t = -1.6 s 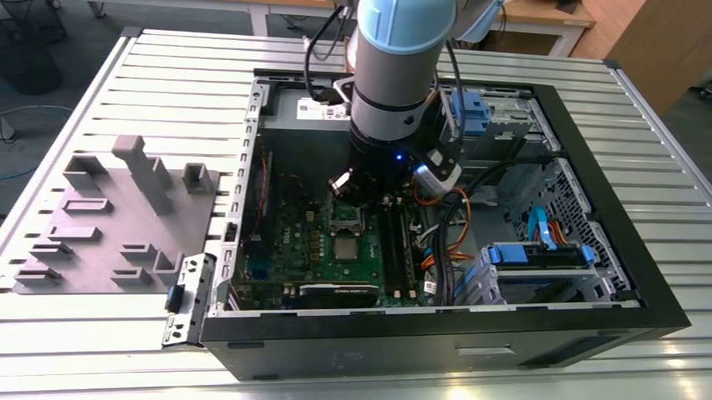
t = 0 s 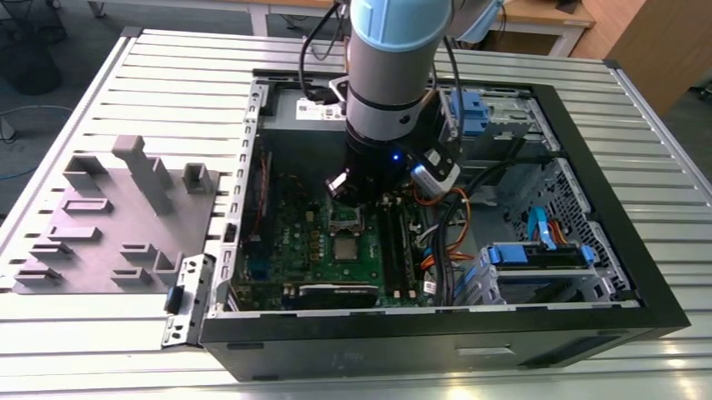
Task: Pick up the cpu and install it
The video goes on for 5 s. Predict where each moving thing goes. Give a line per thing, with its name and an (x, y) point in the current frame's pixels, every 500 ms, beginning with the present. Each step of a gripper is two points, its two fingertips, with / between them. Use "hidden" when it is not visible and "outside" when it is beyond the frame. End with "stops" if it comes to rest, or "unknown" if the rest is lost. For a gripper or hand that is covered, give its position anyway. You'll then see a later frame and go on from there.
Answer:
gripper: (371, 214)/(370, 215) (371, 218)/(371, 218) (371, 219)/(371, 219) (372, 220)/(372, 220) (373, 223)/(373, 223) (374, 226)/(374, 227) (376, 230)/(375, 230) (377, 233)/(377, 233) (379, 235)/(378, 235) stops

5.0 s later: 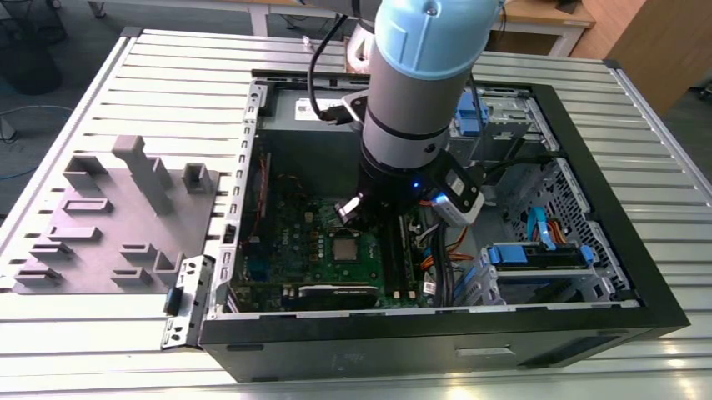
metal CPU socket cover: (345, 227) (345, 235) (345, 250) stops

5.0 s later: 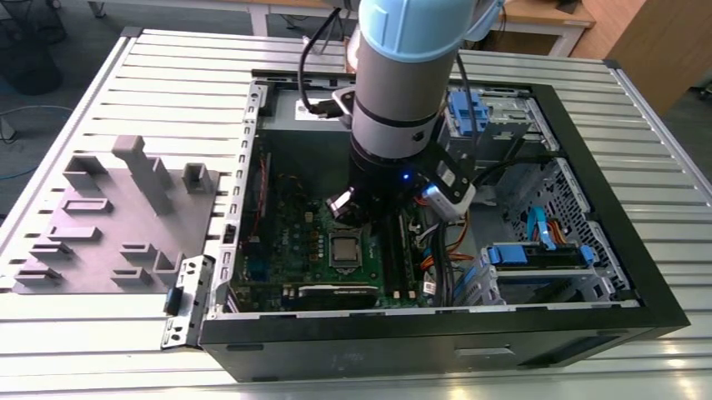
gripper: (376, 235)/(376, 235) (377, 229)/(377, 230) (378, 224)/(378, 224) (377, 223)/(377, 223) (373, 224)/(372, 225) (367, 225)/(366, 225) (359, 227)/(359, 227) stops

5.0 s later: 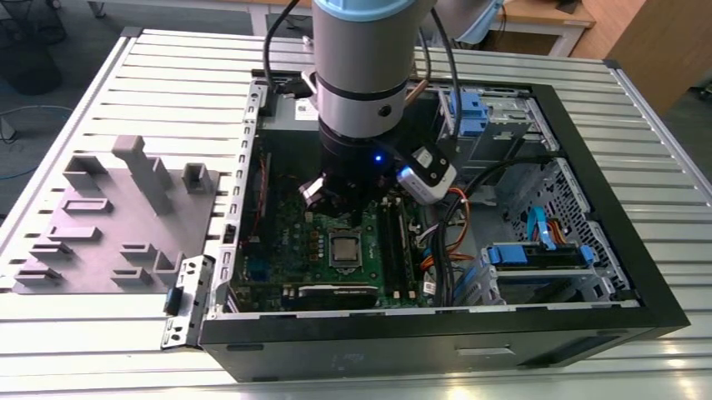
gripper: (358, 226)/(358, 226) (359, 220)/(358, 221) (361, 219)/(361, 219) (371, 218)/(370, 218) (379, 217)/(379, 217) (380, 216)/(380, 216) (380, 212)/(380, 212) (379, 209)/(379, 209) (377, 209)/(377, 209) (373, 209)/(373, 210) (371, 211)/(371, 211)

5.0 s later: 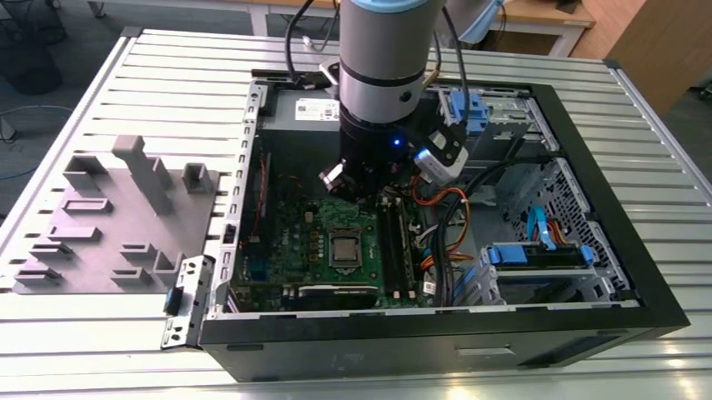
gripper: (371, 211)/(371, 211) (371, 212)/(371, 212) (371, 212)/(370, 212) (369, 213)/(369, 213) (366, 216)/(365, 216) (363, 219)/(363, 219) (364, 219)/(363, 219) (365, 220)/(365, 221) (365, 225)/(365, 225) stops

